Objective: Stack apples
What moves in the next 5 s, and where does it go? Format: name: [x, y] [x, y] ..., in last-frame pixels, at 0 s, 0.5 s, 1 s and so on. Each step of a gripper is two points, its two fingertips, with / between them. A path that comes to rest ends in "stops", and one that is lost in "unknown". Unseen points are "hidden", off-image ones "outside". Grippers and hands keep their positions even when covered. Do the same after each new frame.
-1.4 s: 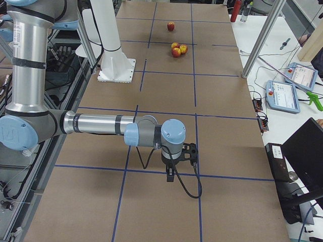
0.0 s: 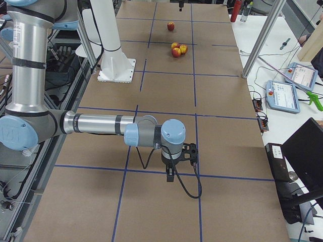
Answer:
red apple: [171, 26] [171, 26] [171, 26] [171, 26] [171, 26] [174, 27] [180, 28] [179, 34] [177, 41] stops
robot's left gripper: [183, 10]/[181, 14] [176, 21]/[175, 25] [173, 24]/[172, 29] [171, 26]/[170, 31] [171, 28]/[170, 32] [174, 28]/[173, 32] [180, 33]/[180, 36] [177, 41]/[178, 45] [177, 44]/[177, 48] stops

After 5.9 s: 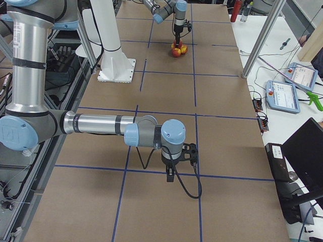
robot's left gripper: [177, 45]/[177, 49] [179, 39]/[179, 44] [186, 17]/[185, 23] [187, 0]/[184, 5] outside outside outside outside outside outside outside

